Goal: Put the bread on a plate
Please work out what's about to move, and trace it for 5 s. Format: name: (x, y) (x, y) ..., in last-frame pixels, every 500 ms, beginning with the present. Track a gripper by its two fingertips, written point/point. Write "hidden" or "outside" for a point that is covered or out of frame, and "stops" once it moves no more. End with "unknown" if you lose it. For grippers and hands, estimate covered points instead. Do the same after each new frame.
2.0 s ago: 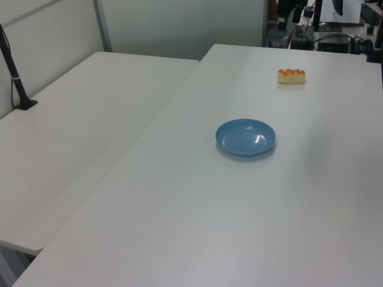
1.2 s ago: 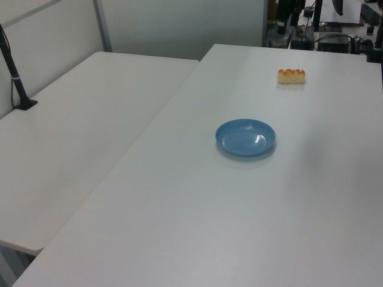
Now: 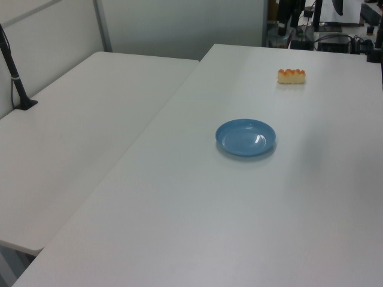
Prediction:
robot gripper: (282, 35)/(294, 27) (282, 35)/(294, 27) (282, 35)/(294, 27) (287, 36)/(296, 28) (299, 39)/(300, 30) (302, 47)/(299, 38) (297, 68)/(294, 57) (296, 73)/(295, 63) (294, 76)/(294, 67) (292, 79)/(293, 72) (287, 75)/(289, 70)

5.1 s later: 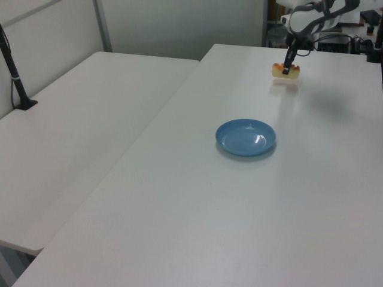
bread loaf with orange top: (286, 71) (277, 63) (268, 77) (255, 103) (242, 115) (240, 126) (239, 136) stops
robot gripper: (285, 74)/(287, 68) (275, 66)/(279, 60) (265, 79)/(270, 74) (252, 106)/(257, 99) (239, 118)/(245, 111) (238, 129)/(244, 122) (234, 137)/(244, 127) (237, 123)/(251, 110) (258, 74)/(274, 64) (284, 20)/(302, 13) (287, 21)/(298, 13)

